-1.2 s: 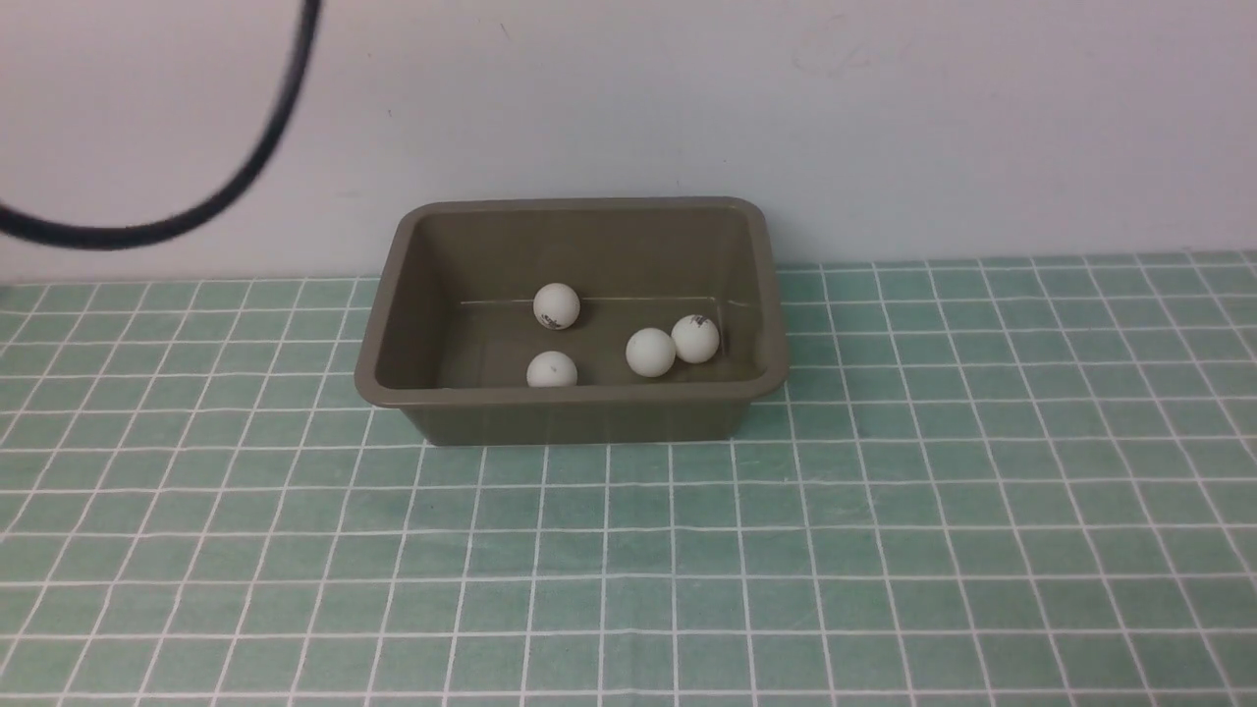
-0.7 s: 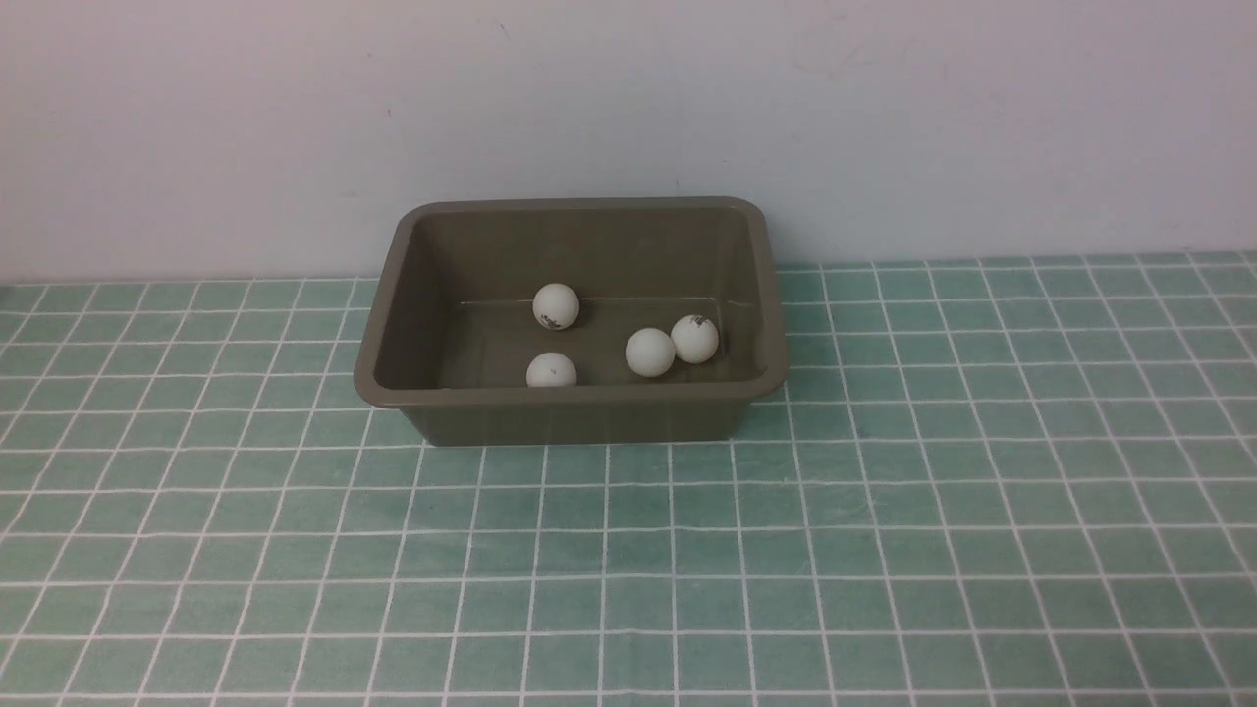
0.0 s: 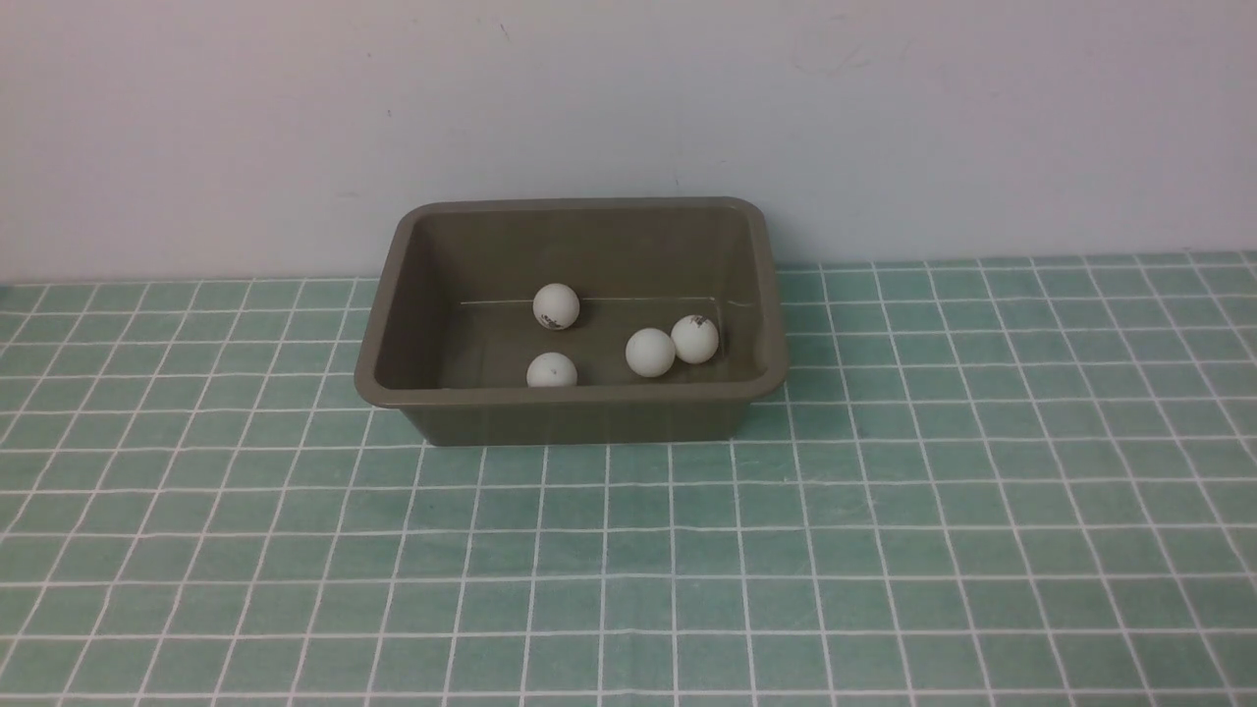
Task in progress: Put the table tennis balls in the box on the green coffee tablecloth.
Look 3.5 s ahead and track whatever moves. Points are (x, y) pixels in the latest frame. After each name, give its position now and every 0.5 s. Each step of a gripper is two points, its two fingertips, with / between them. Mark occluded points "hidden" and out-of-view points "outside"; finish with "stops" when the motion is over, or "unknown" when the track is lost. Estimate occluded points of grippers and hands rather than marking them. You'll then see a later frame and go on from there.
robot's left gripper: outside outside outside (72, 704)/(72, 704) outside stops

